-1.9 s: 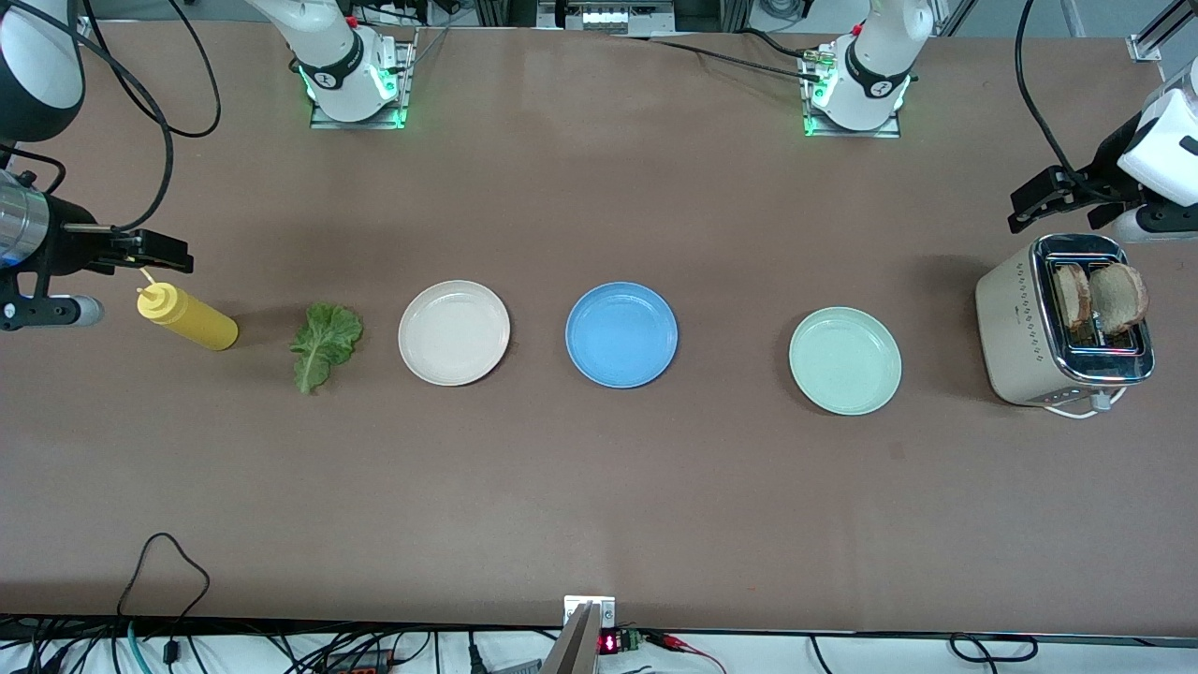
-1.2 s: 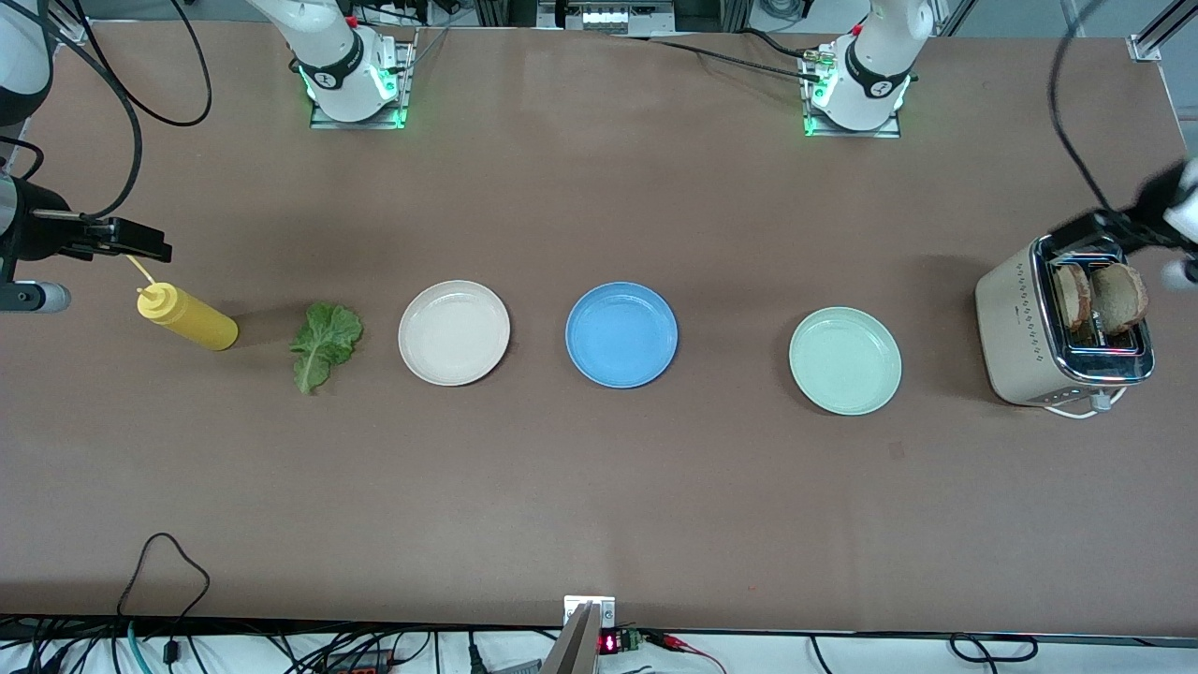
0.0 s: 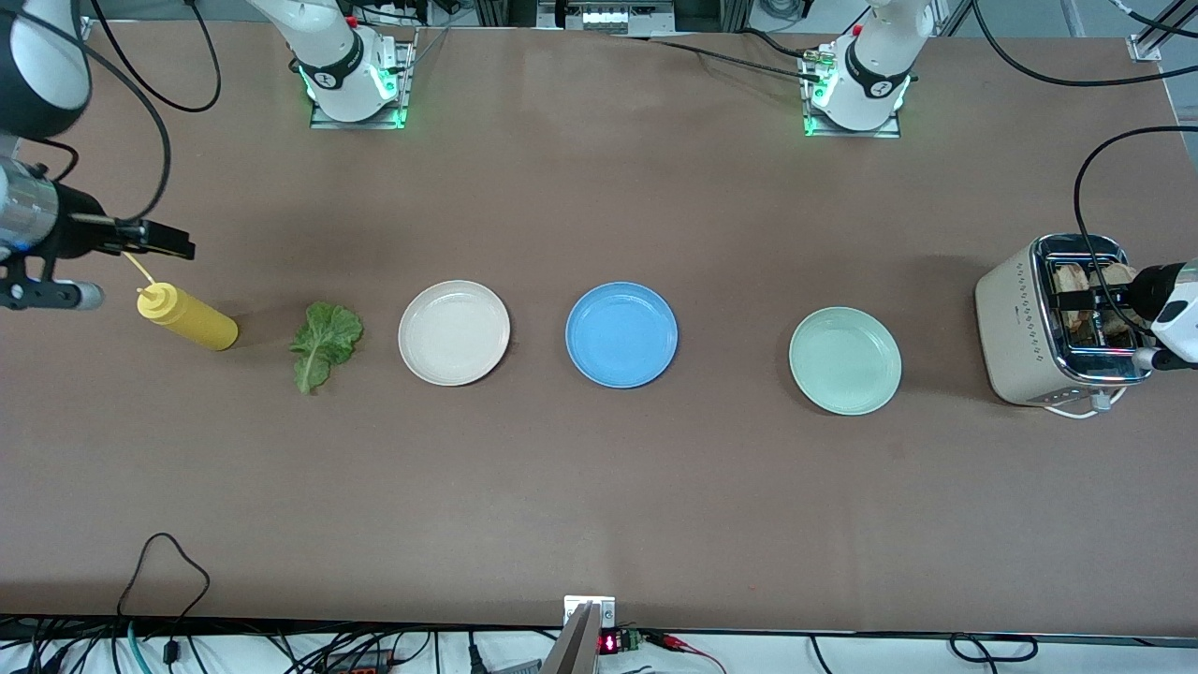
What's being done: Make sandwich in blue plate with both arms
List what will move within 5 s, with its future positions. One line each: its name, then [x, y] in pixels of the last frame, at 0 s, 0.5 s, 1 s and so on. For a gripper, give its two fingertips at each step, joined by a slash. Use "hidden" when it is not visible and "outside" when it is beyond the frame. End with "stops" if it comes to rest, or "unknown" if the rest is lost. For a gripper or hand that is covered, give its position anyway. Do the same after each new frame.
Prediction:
bread slice: [1073, 300] [1073, 300] [1016, 277] [955, 253] [770, 294] [645, 316] [607, 321] [606, 327] [617, 336] stops
green lettuce leaf: [326, 344] [326, 344] [326, 344] [326, 344] [326, 344] [328, 343] [336, 333] [358, 317] [459, 311] [553, 317] [622, 333]
robot's left gripper: [1051, 301]/[1097, 296] [1059, 293]/[1069, 292] [1120, 261]/[1126, 261] [971, 238]/[977, 240] [745, 288]/[750, 289] [649, 307]/[654, 307] [607, 305]/[611, 305] [607, 313]/[616, 313] [623, 336]/[658, 336] [684, 343]/[725, 347] [811, 358]/[866, 369]
robot's right gripper: [120, 247]/[188, 251] [160, 279]/[223, 282] [209, 336]/[265, 338] [253, 353]/[304, 357] [276, 363]/[324, 367] [296, 365]/[315, 366] [301, 361]/[305, 361] [323, 335]/[327, 336] [419, 318]/[422, 320] [525, 313]/[526, 315] [590, 330]/[592, 332]

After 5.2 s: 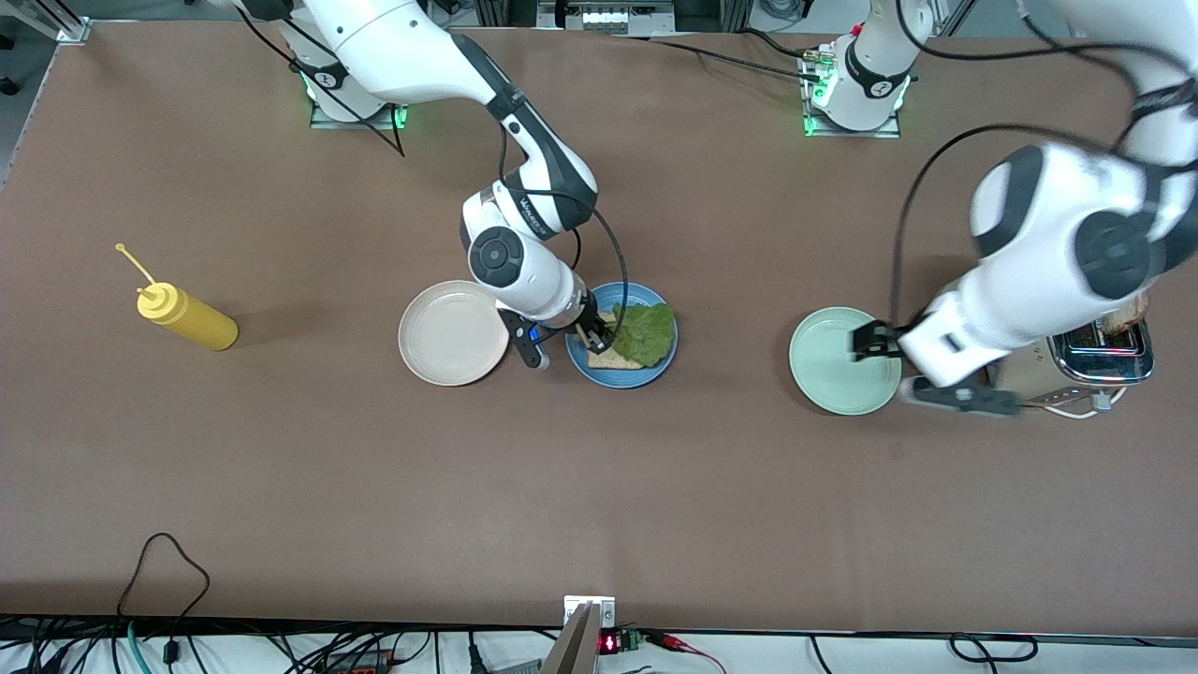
robot's left gripper: [849, 355]/[910, 366] [1018, 313]/[1095, 309] [1021, 244]/[1097, 239] [1006, 229]/[1079, 224] [1004, 230]/[1077, 224] [1003, 230]/[1076, 225] [1018, 230]/[1091, 225] [1014, 231]/[1088, 227] [1015, 234]/[1089, 230] [1030, 234]/[1104, 229] [1024, 233]/[1098, 229]
robot's right gripper: [600, 329]/[604, 335] [579, 324]/[604, 357] [503, 325]/[543, 359] [392, 310]/[445, 334] [283, 280]/[341, 289] [158, 263]/[213, 250] [87, 277]/[137, 242] [110, 302]/[143, 259] [112, 311]/[142, 266] [120, 311]/[148, 267] [149, 316]/[172, 272]

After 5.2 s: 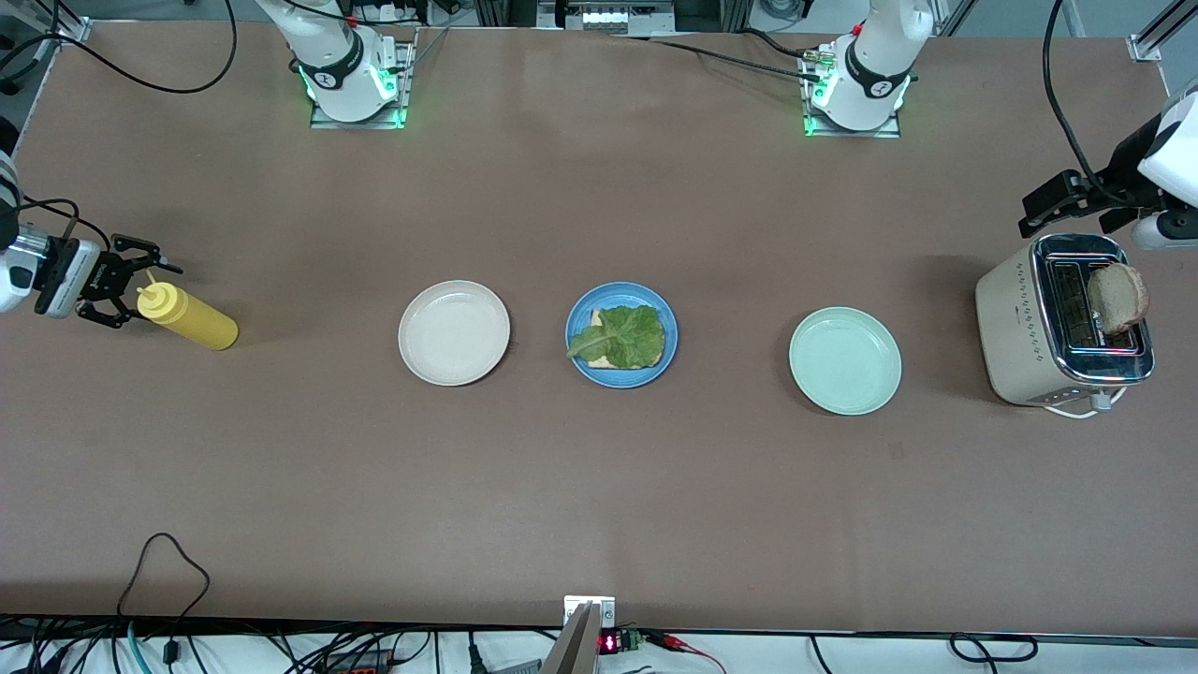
yellow mustard bottle: [187, 316] [185, 318] [183, 320] [184, 320] [190, 325] [196, 330] [199, 335] [198, 340] [213, 336] [280, 313] [402, 276]
robot's right gripper: [156, 317]/[178, 273] [170, 323]/[191, 278] [160, 338]/[186, 294] [162, 344]/[190, 302] [183, 348]/[208, 306] [194, 347]/[214, 311] [201, 345]/[216, 318] [193, 355]/[209, 327] [185, 355]/[205, 325] [259, 323]/[284, 294] [370, 281]/[395, 256]

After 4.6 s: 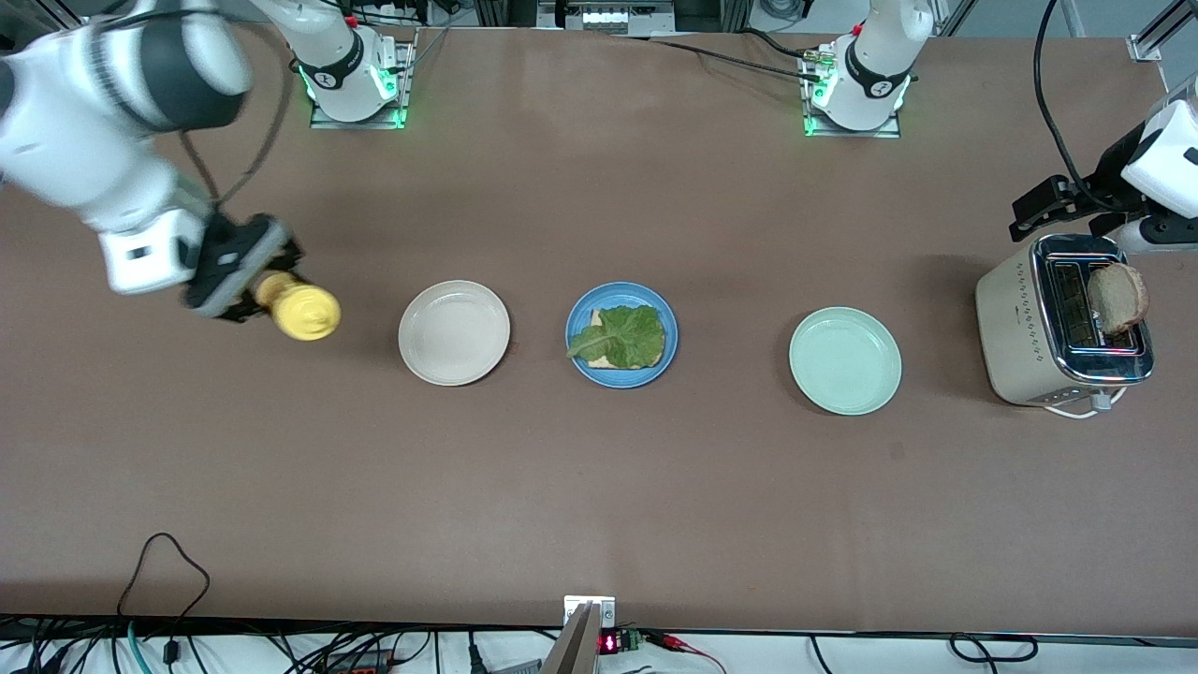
yellow mustard bottle: [298, 307] [413, 274] [473, 263] [499, 277] [522, 291] [516, 302] [467, 305] [368, 301] [268, 297] [233, 294] [239, 293]
robot's left gripper: [1014, 235]/[1087, 232] [1018, 227]/[1092, 224] [1013, 225]/[1088, 223] [1013, 225]/[1087, 223] [1012, 225]/[1087, 223] [1005, 228]/[1079, 227] [979, 225]/[1054, 227] [1006, 215]/[1082, 213] [1025, 238]/[1096, 233] [1102, 295]/[1162, 288] [1112, 309]/[1166, 313]
robot's right gripper: [274, 318]/[299, 288] [381, 277]/[406, 253] [448, 268]/[467, 245] [482, 292]/[498, 269] [498, 296]/[512, 274] [501, 298]/[514, 276] [437, 321]/[457, 297] [275, 315]/[292, 284] [229, 316]/[239, 284] [223, 314]/[229, 285] [251, 312]/[256, 285]

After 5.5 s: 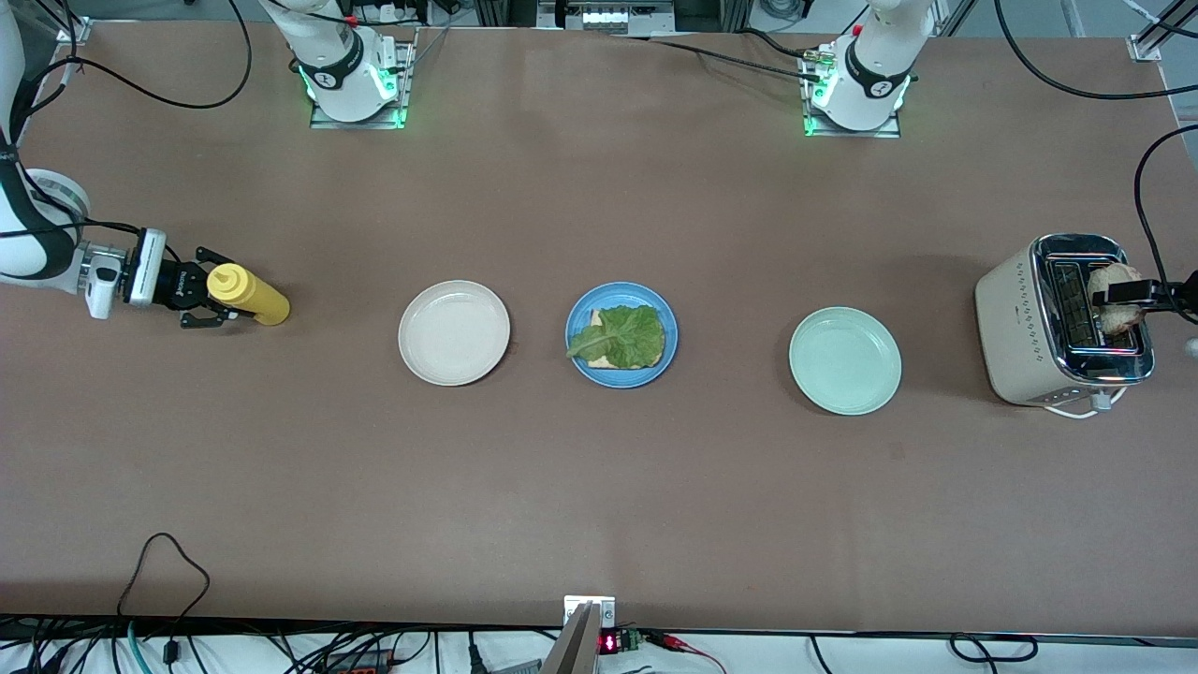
bread slice: [1117, 298] [1120, 297] [1126, 291] [1067, 280] [915, 284] [755, 295] [653, 310] [612, 320] [619, 327] stops
robot's left gripper: [1095, 300]/[1140, 306] [1118, 293]/[1129, 294] [1150, 277]/[1157, 279] [1127, 253]/[1136, 257] [928, 266]/[937, 270] [756, 287]/[764, 289] [646, 306]/[653, 307] [614, 303]/[621, 304] [636, 325]/[659, 328] [653, 325]/[698, 336] [867, 346]/[927, 355]
robot's right gripper: [253, 313]/[258, 286] [250, 314]/[256, 284] [245, 320]/[255, 278] [233, 322]/[245, 277] [212, 326]/[227, 280] [190, 324]/[205, 277] [152, 311]/[167, 259] [99, 304]/[117, 247] [91, 253]/[136, 192] [153, 184]/[229, 157] [114, 235]/[193, 222]

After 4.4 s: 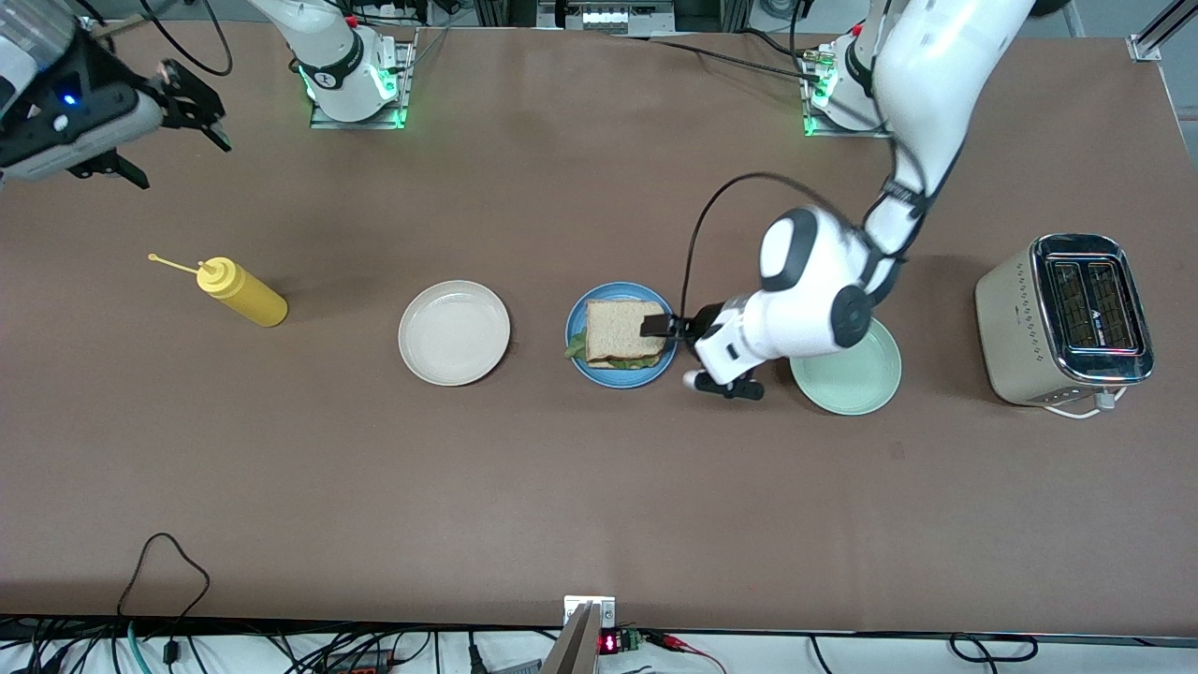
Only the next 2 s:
robot's left gripper: [642, 331]/[685, 340] [828, 338]/[885, 349] [989, 291]/[1063, 296] [1019, 248]/[1095, 248] [1009, 210]/[1084, 209]
robot's right gripper: [149, 182]/[224, 149] [114, 230]/[193, 217] [126, 250]/[202, 239] [121, 253]/[195, 243] [110, 248]/[181, 240]

